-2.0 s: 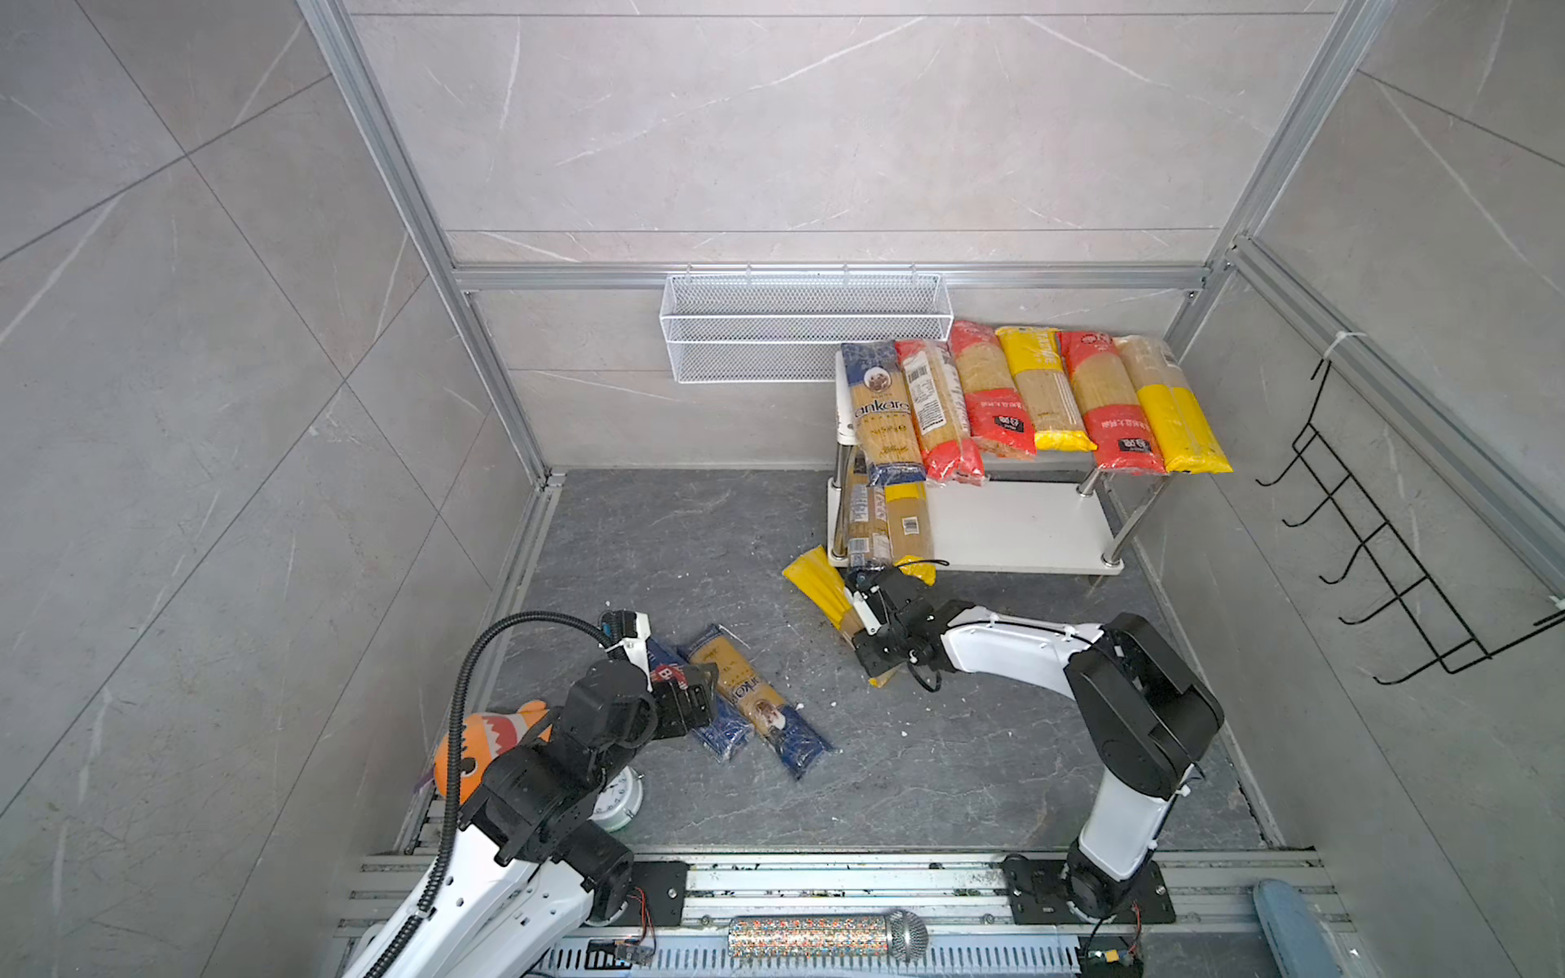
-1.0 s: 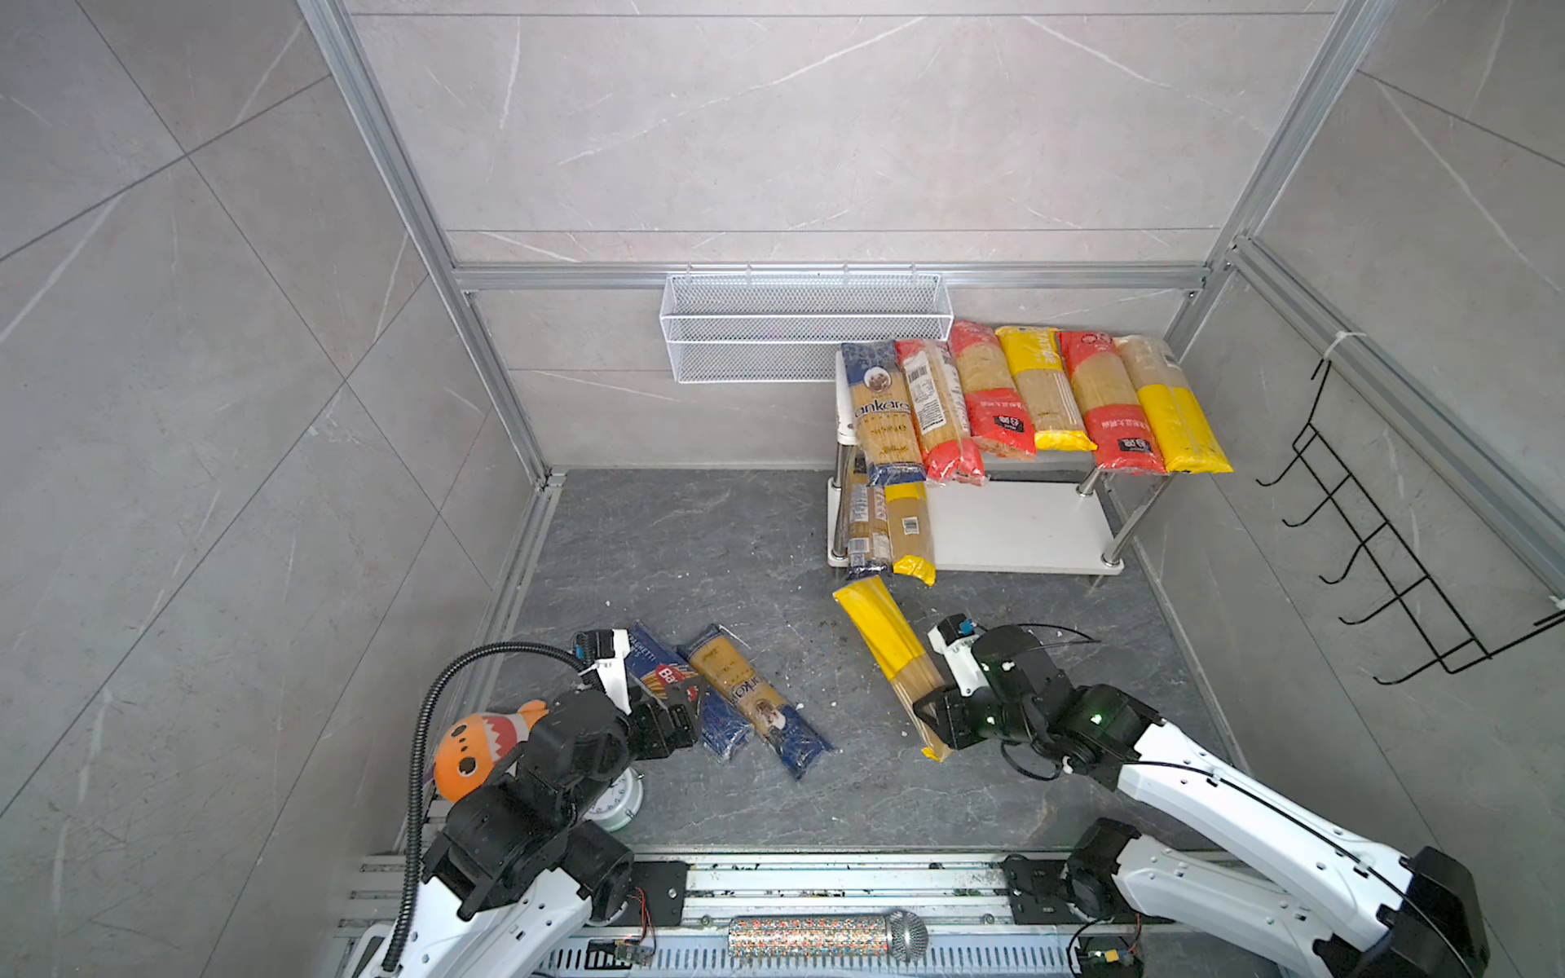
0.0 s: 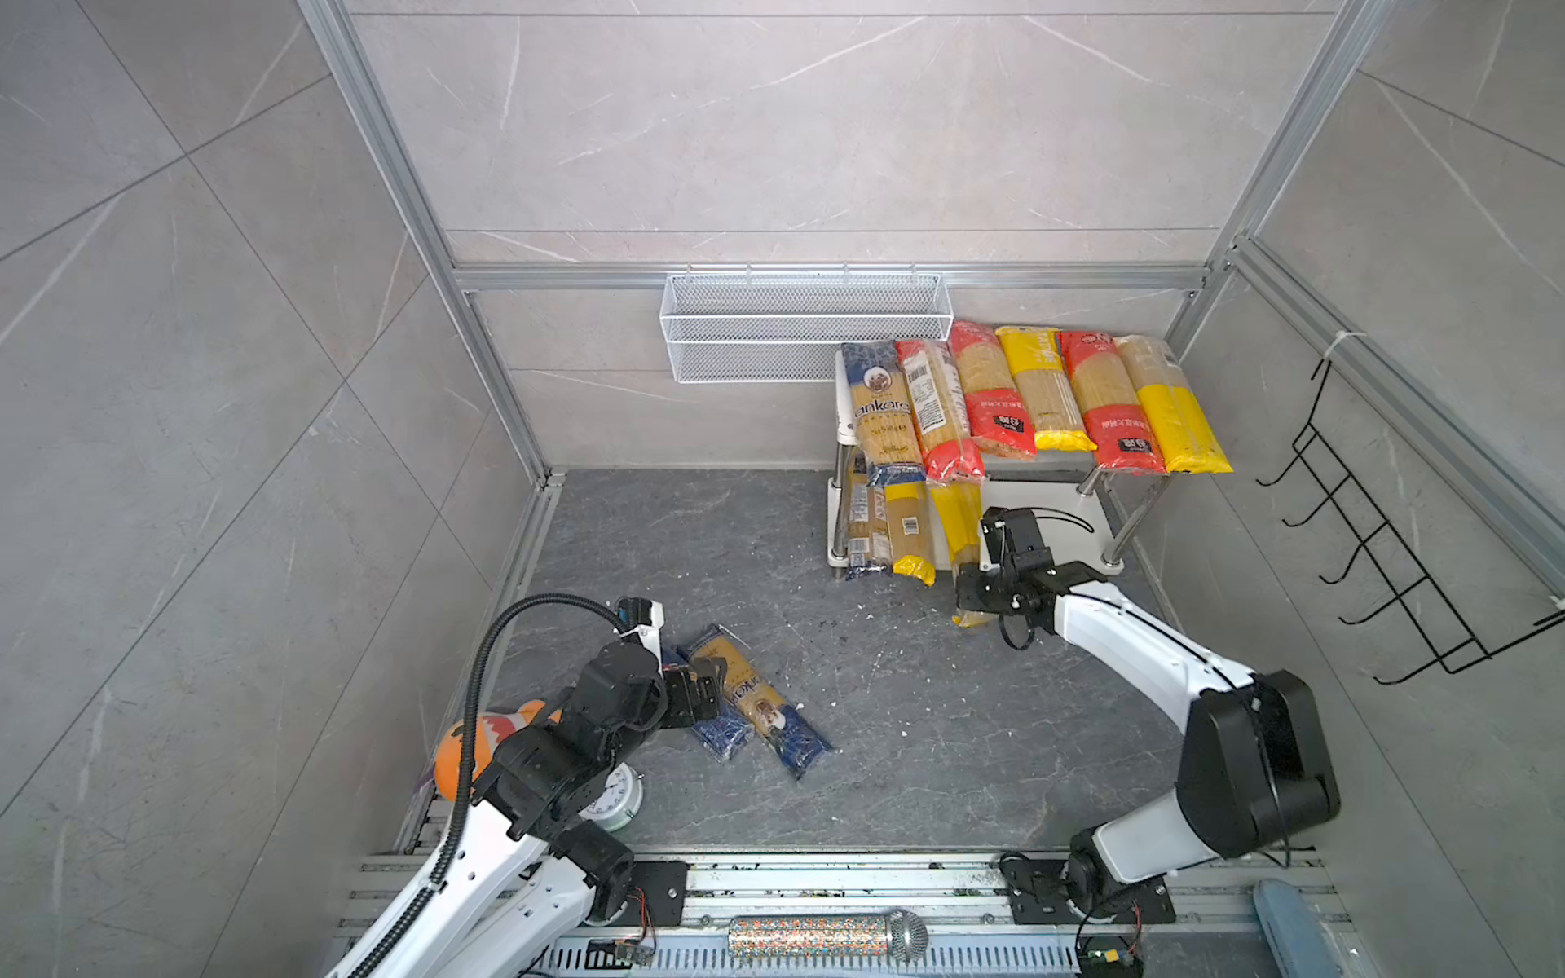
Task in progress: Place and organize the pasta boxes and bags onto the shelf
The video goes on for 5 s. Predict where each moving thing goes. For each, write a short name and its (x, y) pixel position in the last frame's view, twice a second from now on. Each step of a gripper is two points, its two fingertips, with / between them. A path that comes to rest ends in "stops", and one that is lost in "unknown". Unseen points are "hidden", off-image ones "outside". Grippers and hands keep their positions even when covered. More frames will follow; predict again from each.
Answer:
yellow spaghetti bag: (963, 548) (951, 522) stops
clear and navy spaghetti bag: (756, 699) (756, 699) (756, 699) (756, 699) (756, 699) (756, 699) (756, 699) (781, 702) (809, 704) (902, 655) (938, 604)
left gripper: (719, 660)/(721, 692) (721, 650)/(723, 685) (719, 650)/(721, 685) (715, 661)/(718, 697) (707, 678)/(711, 713) (699, 693)/(705, 727) (699, 697)/(706, 729) (716, 679)/(719, 713) (736, 658)/(734, 694) (773, 628)/(773, 660) (790, 613)/(789, 644)
right gripper: (956, 584)/(985, 579) (940, 547)/(971, 545) (935, 534)/(971, 531) (929, 596)/(947, 580) (870, 679)/(882, 656) (795, 727)/(814, 702) (760, 738)/(784, 715) (788, 738)/(812, 719) (822, 738)/(846, 721) (907, 697)/(934, 685) (938, 641)/(965, 632)

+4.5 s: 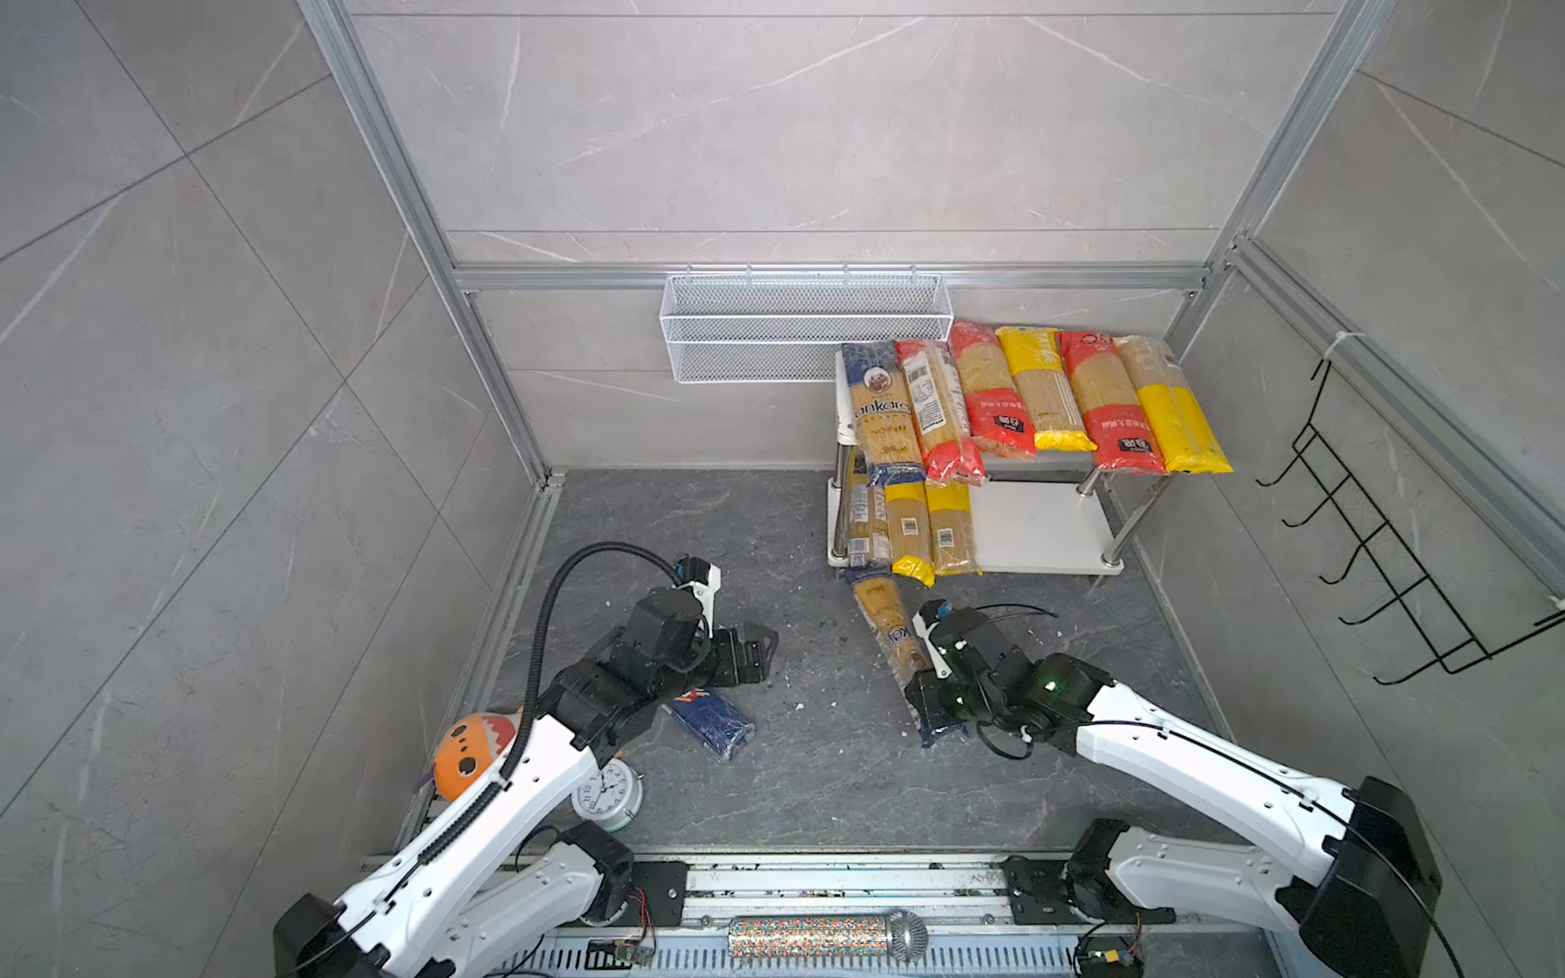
clear and navy spaghetti bag: (902, 655) (938, 604) (974, 553) (993, 518) stops
left gripper: (773, 628)/(773, 660) (790, 613)/(789, 644) (808, 597)/(806, 627) (815, 587)/(812, 617) (810, 589)/(808, 618) (800, 594)/(797, 626) (778, 628)/(773, 660) (729, 682)/(721, 719) (679, 723)/(667, 762) (664, 735)/(652, 774) (661, 734)/(650, 773)
right gripper: (907, 697)/(934, 685) (938, 641)/(965, 632) (969, 585)/(996, 578) (984, 542)/(1012, 537) (981, 525)/(1010, 520) (985, 535)/(1020, 528) (995, 587)/(1010, 565) (866, 665)/(878, 641) (741, 719)/(759, 697) (696, 733)/(720, 711) (682, 732)/(709, 711)

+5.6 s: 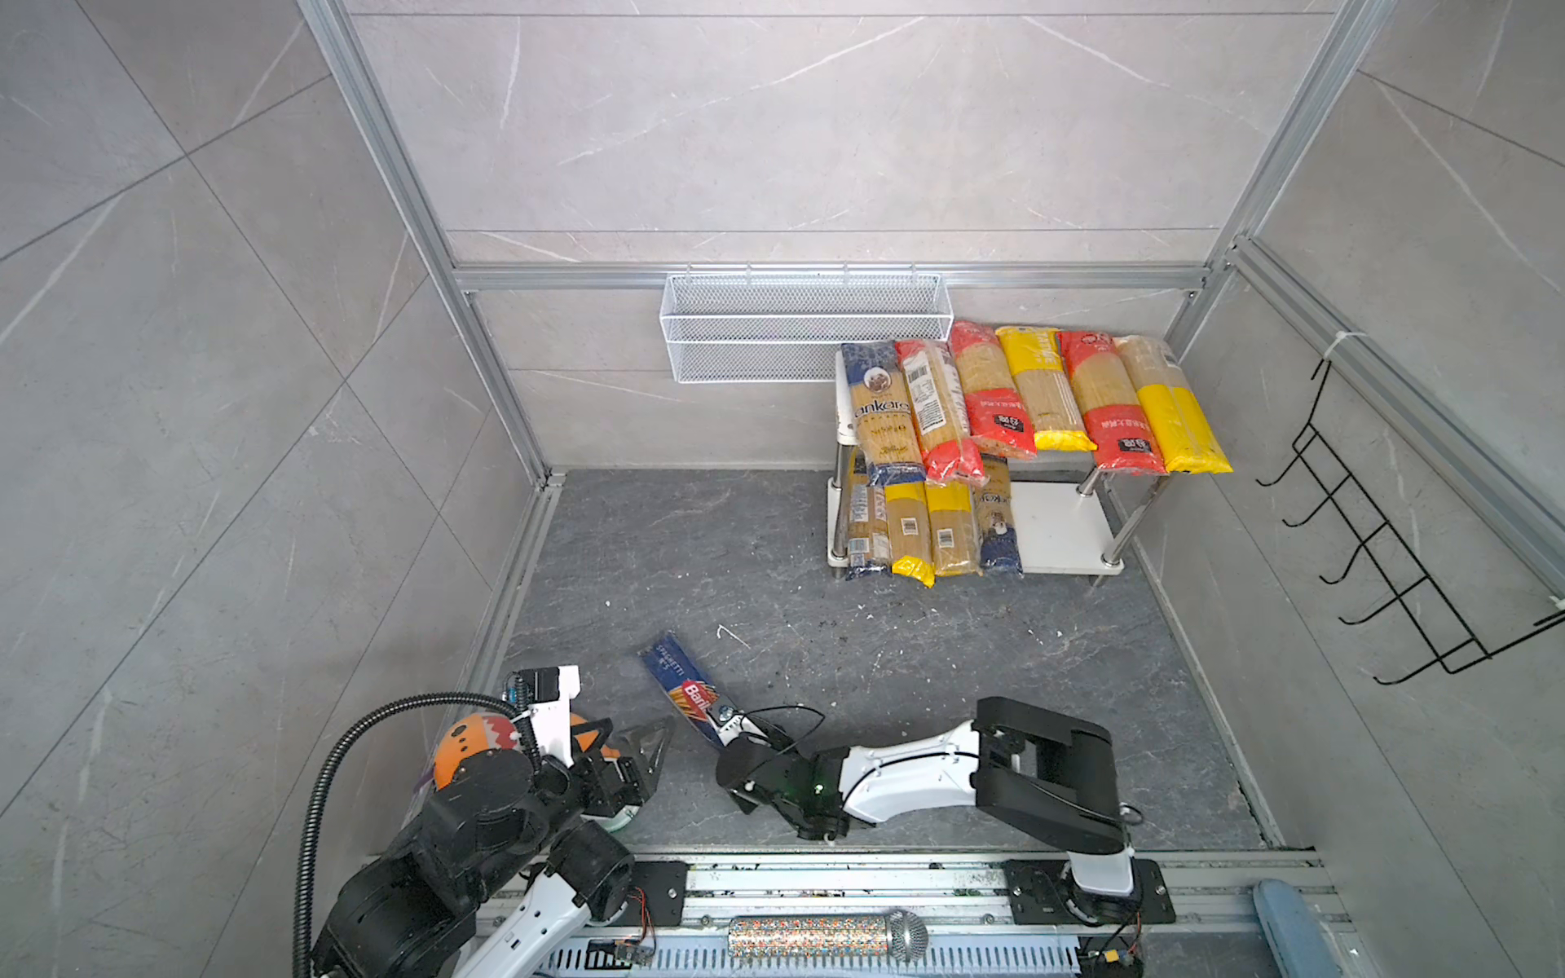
blue Barilla spaghetti pack: (702, 702) (826, 694) (949, 636) (1037, 594) (1059, 545) (1059, 521) stops
left gripper: (670, 724)/(660, 763) (712, 682)/(704, 721) (770, 650)/(760, 685) (792, 638)/(782, 672) (809, 628)/(797, 660) (824, 606)/(814, 636) (822, 589)/(814, 619) (818, 589)/(810, 619) (782, 606)/(778, 636) (738, 627)/(739, 658) (699, 639)/(710, 661)
right gripper: (716, 743)/(743, 726) (836, 731)/(863, 714) (946, 675)/(976, 665) (1012, 616)/(1052, 609) (1039, 560)/(1076, 557) (1039, 533)/(1076, 531) (1039, 521)/(1076, 521) (1039, 525)/(1082, 523) (1018, 562)/(1058, 554) (991, 607)/(1026, 594) (989, 642)/(1024, 631)

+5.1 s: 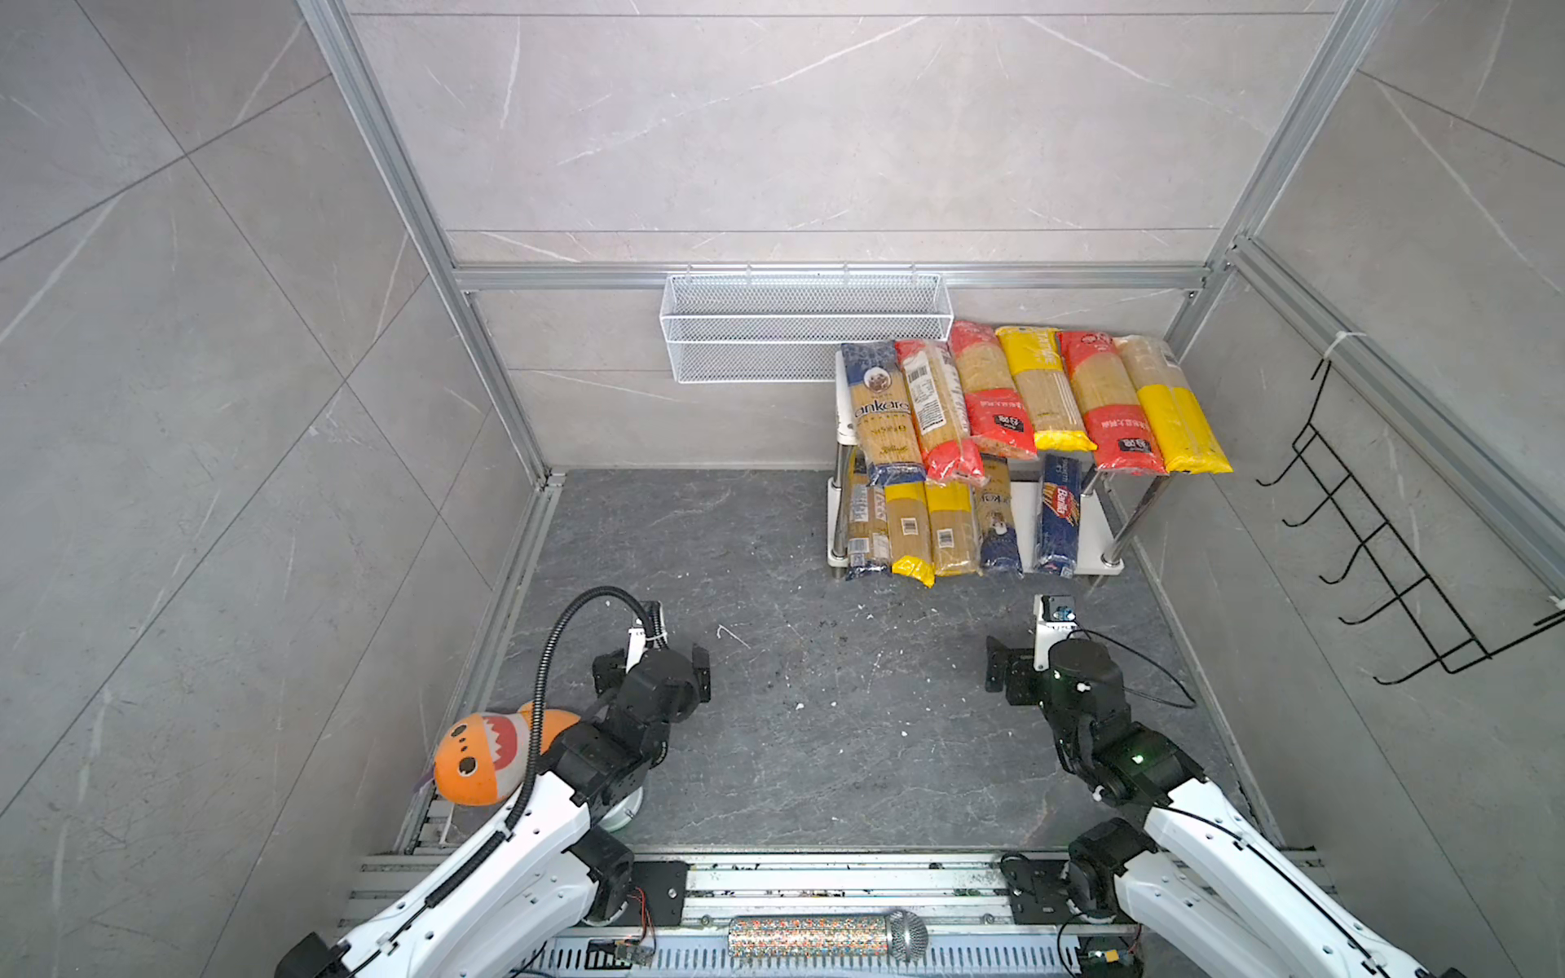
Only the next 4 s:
left gripper: (692, 641)/(704, 660) (660, 614)/(677, 628) (634, 610)/(659, 622) stops
right gripper: (990, 648)/(1025, 638) (981, 626)/(1017, 616) (998, 618)/(1032, 611) (999, 614)/(1033, 607) (1005, 602)/(1039, 597) (1001, 599)/(1036, 594) stops

